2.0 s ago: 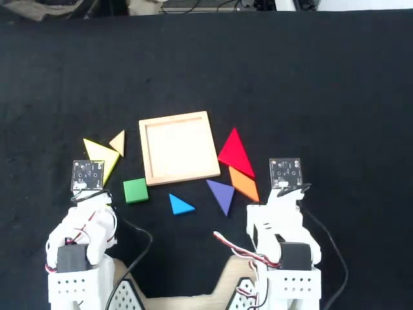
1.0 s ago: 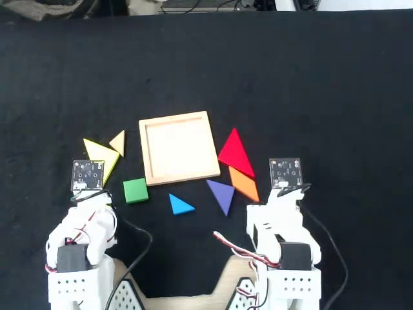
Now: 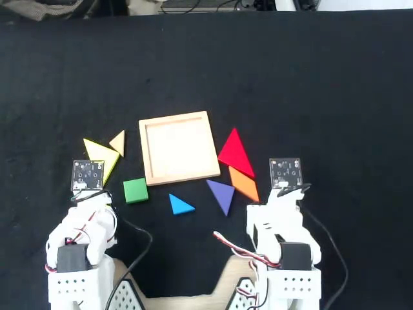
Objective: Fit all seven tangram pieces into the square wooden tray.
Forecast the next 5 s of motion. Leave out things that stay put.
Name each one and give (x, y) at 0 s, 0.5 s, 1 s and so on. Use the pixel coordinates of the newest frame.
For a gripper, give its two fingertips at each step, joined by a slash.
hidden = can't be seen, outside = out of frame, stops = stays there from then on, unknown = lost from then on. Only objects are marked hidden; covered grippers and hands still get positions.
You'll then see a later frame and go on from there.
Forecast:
left gripper: (97, 203)/(103, 203) (97, 203)/(103, 203) (98, 203)/(105, 203) (101, 203)/(108, 203) (105, 203)/(112, 203) (88, 176)/(94, 176) (93, 167)/(100, 167) (99, 159)/(105, 159) (100, 158)/(107, 158) (100, 163)/(106, 162) (99, 165)/(106, 164)
right gripper: (268, 201)/(274, 201) (268, 199)/(275, 199) (269, 182)/(275, 182) (270, 145)/(276, 145) (270, 147)/(275, 147) (269, 155)/(274, 154) (265, 154)/(271, 153) (261, 154)/(267, 152) (253, 153)/(259, 150) (243, 152)/(249, 149) (237, 153)/(243, 150)

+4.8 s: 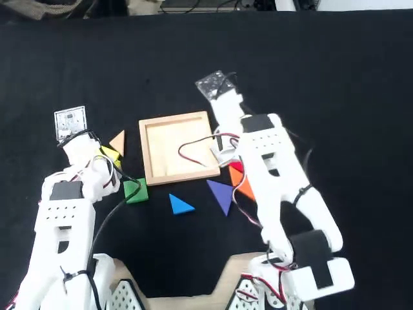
right gripper: (237, 151)/(243, 149) (235, 154)/(244, 149) (232, 150)/(247, 143) (230, 148)/(249, 139) (230, 148)/(249, 139) (230, 148)/(249, 139) (230, 149)/(248, 140) (230, 149)/(248, 140) (230, 146)/(249, 138) (229, 145)/(248, 137) (226, 147)/(245, 139)

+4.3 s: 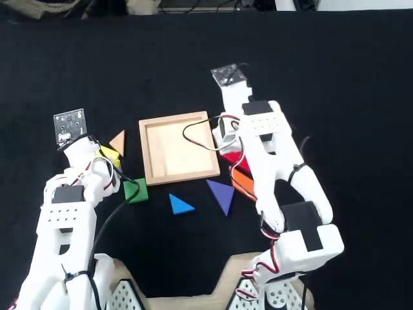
right gripper: (230, 145)/(249, 136) (227, 146)/(246, 139) (223, 148)/(243, 141) (221, 149)/(241, 142) (220, 150)/(239, 142) (219, 150)/(239, 142) (219, 151)/(238, 144) (215, 151)/(235, 145) (208, 152)/(228, 145) (208, 150)/(224, 144) (210, 146)/(221, 142)

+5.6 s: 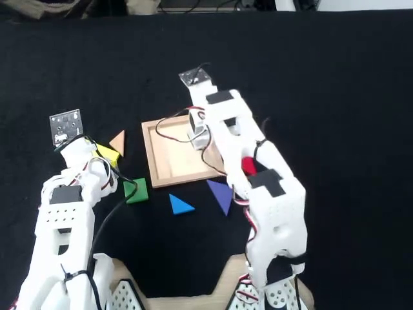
square wooden tray: (183, 149) (160, 159) (163, 151) (168, 151) stops
green square: (136, 191) (115, 195) (109, 196) stops
small tan triangle: (119, 143) (111, 142) stops
right gripper: (210, 143)/(219, 140) (189, 149)/(197, 147) (192, 147)/(201, 146) (196, 143)/(207, 142) (217, 145)/(237, 139) (220, 150)/(242, 145) (220, 150)/(244, 144) (222, 150)/(246, 144) (223, 150)/(248, 144) (226, 152)/(250, 146) (231, 152)/(253, 145)

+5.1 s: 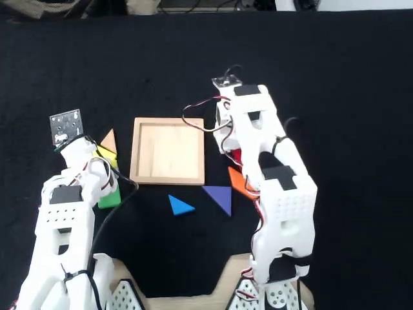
large red triangle: (244, 154) (251, 156) (252, 156) (254, 156) (246, 150) (214, 134) (180, 149) (170, 160) (167, 167) stops
left gripper: (96, 167)/(103, 165) (101, 167)/(107, 166) (102, 168)/(109, 166) (104, 168)/(110, 167) (101, 168)/(108, 167) (87, 171)/(94, 169) (57, 191)/(63, 187) stops
right gripper: (232, 151)/(254, 145) (241, 150)/(262, 145) (242, 150)/(263, 145) (243, 150)/(264, 145) (237, 145)/(255, 137) (213, 138)/(222, 122) (179, 158)/(179, 138) (171, 167)/(168, 147) (168, 174)/(165, 154) (166, 175)/(164, 154) (164, 175)/(163, 154)

